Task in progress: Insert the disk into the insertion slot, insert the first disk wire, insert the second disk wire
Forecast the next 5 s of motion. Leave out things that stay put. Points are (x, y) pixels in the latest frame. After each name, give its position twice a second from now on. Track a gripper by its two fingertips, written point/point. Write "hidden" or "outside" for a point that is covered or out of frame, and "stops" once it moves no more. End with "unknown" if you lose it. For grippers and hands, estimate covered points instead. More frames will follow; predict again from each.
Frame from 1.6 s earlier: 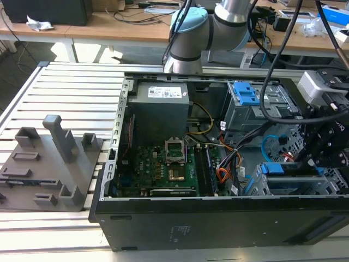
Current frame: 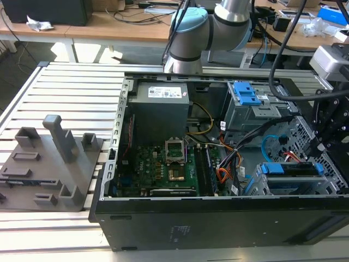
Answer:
gripper: (308, 149)/(312, 155) (311, 150)/(311, 150) (310, 150)/(311, 150) (310, 150)/(310, 150) (309, 148)/(311, 152) (307, 142)/(315, 157) (306, 142)/(314, 157) (301, 142)/(308, 157) (296, 142)/(304, 157) (293, 142)/(300, 157) (289, 142)/(296, 157)

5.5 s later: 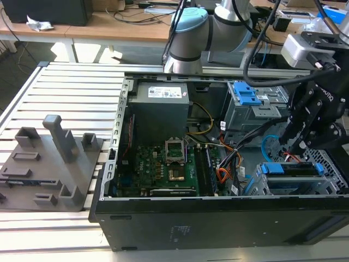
gripper: (286, 136)/(293, 151) (284, 132)/(291, 146) (282, 131)/(290, 145) (278, 130)/(286, 143) (275, 131)/(283, 144) (275, 132)/(284, 145) (276, 134)/(282, 143) (278, 137)/(280, 140) (278, 137)/(280, 140) (280, 141)/(282, 144) (284, 150)/(286, 153)

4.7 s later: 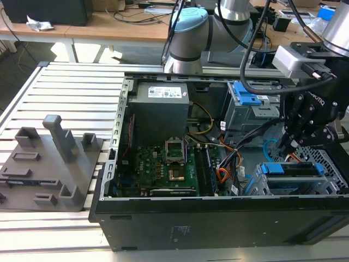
blue data cable with black connector: (272, 150) (274, 152) (276, 156) (278, 159) (279, 159) (277, 157) (276, 155) stops
gripper: (281, 144)/(283, 147) (286, 153)/(288, 156) (290, 162)/(292, 165) (294, 169)/(296, 172) (293, 169)/(295, 173) (291, 165)/(293, 169) (290, 163)/(291, 166) (287, 156)/(289, 159) (290, 157)/(292, 160) stops

